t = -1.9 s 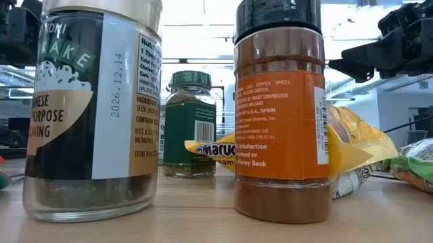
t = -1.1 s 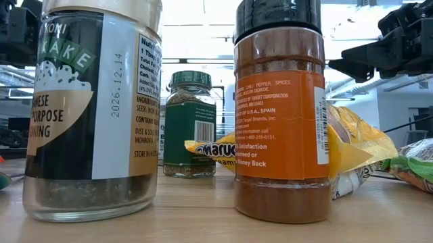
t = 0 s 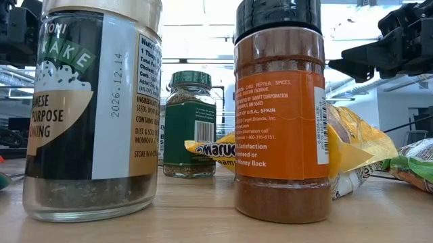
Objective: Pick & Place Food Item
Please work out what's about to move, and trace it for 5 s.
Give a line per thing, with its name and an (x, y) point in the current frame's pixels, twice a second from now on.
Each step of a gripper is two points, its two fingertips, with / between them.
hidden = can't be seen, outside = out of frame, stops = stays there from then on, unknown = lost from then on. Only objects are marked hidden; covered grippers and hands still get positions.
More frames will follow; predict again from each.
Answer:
right gripper: (329, 64)/(342, 54) (329, 64)/(342, 54) (329, 64)/(342, 54) (329, 64)/(342, 54) (329, 64)/(342, 54) (329, 63)/(342, 53) (329, 59)/(341, 44) (329, 52)/(339, 24) (328, 53)/(338, 26) outside outside

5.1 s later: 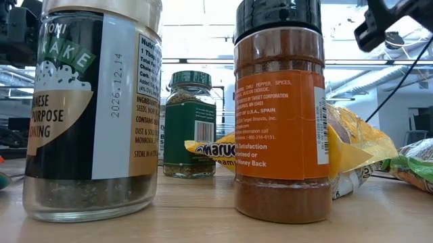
wooden-handled knife: hidden hidden hidden hidden hidden (418, 120) (385, 61) (304, 41) hidden hidden hidden
right gripper: outside outside outside outside outside outside (357, 49)/(363, 41) (302, 40)/(308, 32) (283, 60)/(288, 52) (292, 128)/(296, 120) (291, 131)/(297, 122)

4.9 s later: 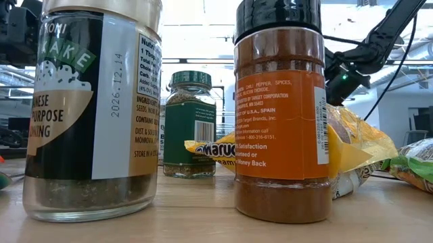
right gripper: (292, 142)/(298, 134) (287, 89)/(293, 76) (284, 57)/(290, 42) (332, 65)/(336, 49) (369, 143)/(360, 127) (384, 167)/(371, 158) (382, 168)/(374, 162) (359, 132)/(356, 127) (323, 74)/(325, 68) (292, 42)/(297, 36) (282, 79)/(286, 72)

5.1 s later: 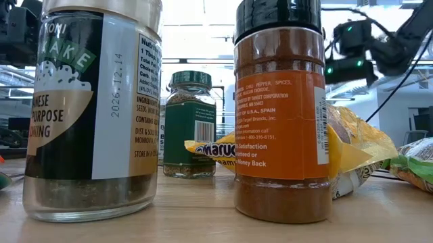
right gripper: (281, 88)/(284, 81) (284, 111)/(288, 105) (284, 116)/(288, 103) (285, 101)/(289, 88) (290, 95)/(293, 82) (313, 123)/(310, 111) (309, 133)/(306, 121) (300, 135)/(297, 123) (302, 108)/(299, 95) (309, 98)/(306, 85) (316, 94)/(313, 82)

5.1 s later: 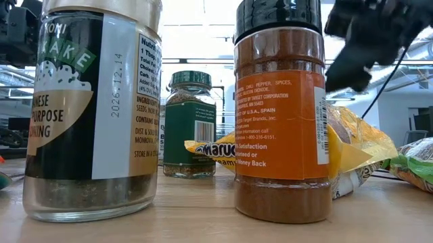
right gripper: (318, 93)/(315, 81) (338, 140)/(328, 128) (338, 158)/(326, 147) (338, 161)/(326, 151) (337, 162)/(326, 152) (337, 162)/(326, 153) (332, 159)/(327, 154) (330, 158)/(325, 153) (326, 158)/(321, 153) (321, 151)/(316, 145) (311, 127)/(308, 121)

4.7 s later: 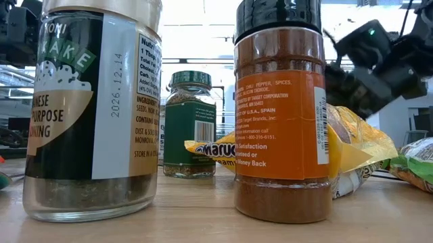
right gripper: (319, 147)/(314, 142) (307, 117)/(305, 111) (295, 86)/(296, 79) (288, 80)/(291, 73) (290, 110)/(292, 103) (290, 127)/(292, 114) (288, 117)/(291, 103) (314, 116)/(318, 103) (347, 119)/(352, 107) (344, 117)/(350, 106) (336, 115)/(341, 104)

